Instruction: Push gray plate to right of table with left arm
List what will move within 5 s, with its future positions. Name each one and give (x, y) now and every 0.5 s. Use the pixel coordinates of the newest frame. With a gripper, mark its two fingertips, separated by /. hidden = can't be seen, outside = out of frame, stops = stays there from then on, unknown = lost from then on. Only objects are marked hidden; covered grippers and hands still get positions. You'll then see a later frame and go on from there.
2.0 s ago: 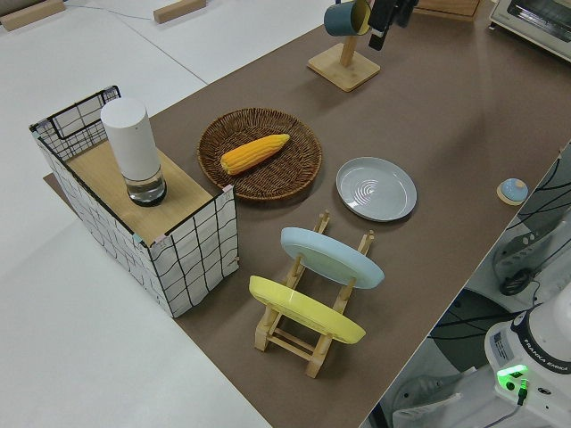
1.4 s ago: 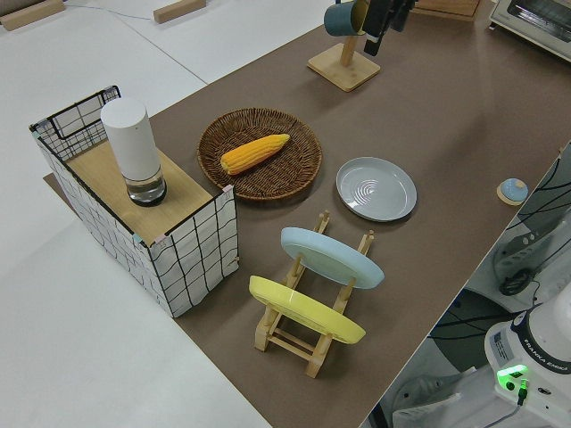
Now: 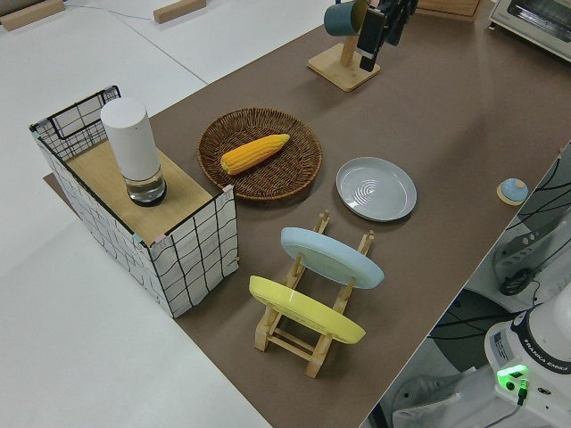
gray plate: (377, 189) (377, 189) (377, 189) (377, 189) (377, 189) (377, 189) (377, 189) (377, 190) (377, 190) (381, 187) (393, 176)
black robot gripper: (366, 70)/(392, 45) (354, 113)/(378, 86) (347, 150)/(371, 121) (350, 176)/(374, 148) (352, 202)/(376, 174) (354, 220)/(378, 193) (357, 226)/(377, 201) (360, 223)/(371, 208) (363, 220)/(367, 213) (366, 216)/(368, 211) (378, 203)/(381, 198)

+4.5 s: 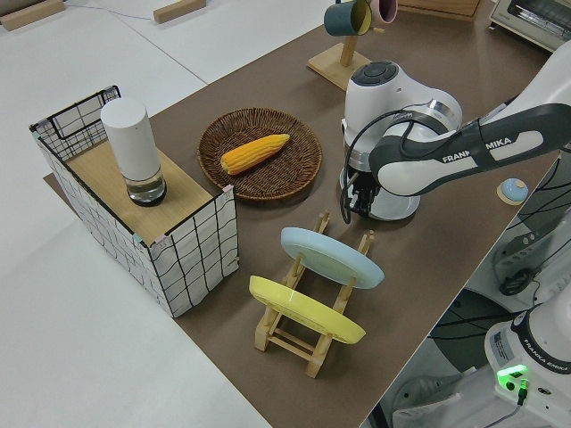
gray plate: (380, 188) (392, 177) (403, 166) (415, 155) (424, 145) (432, 135) (440, 127) (448, 119) (457, 110) (465, 101) (468, 100)
black robot gripper: (365, 217)/(368, 212) (378, 204)/(380, 199) (390, 191)/(393, 186) (402, 179)/(405, 174) (413, 169)/(416, 164) (423, 159)/(426, 154) (431, 151)/(434, 145) (440, 142)/(443, 137) (450, 133)/(452, 129) (459, 125)/(462, 120) (460, 125)/(467, 114)

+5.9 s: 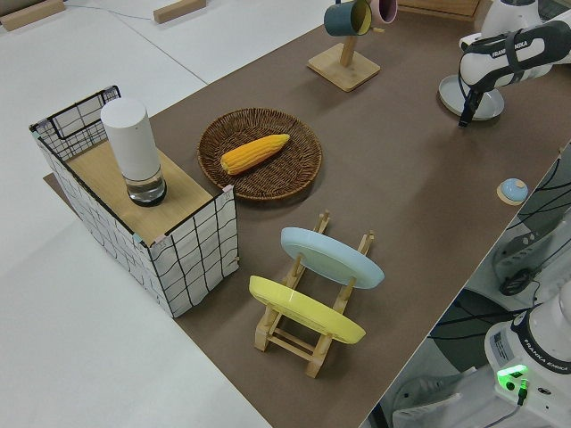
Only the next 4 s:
black robot gripper: (462, 126)/(476, 105) (433, 114)/(450, 93) (405, 103)/(424, 81) (384, 91)/(405, 68) (381, 77)/(403, 54) (377, 63)/(401, 40) (377, 56)/(402, 33) (380, 54)/(405, 31) (384, 52)/(409, 29)

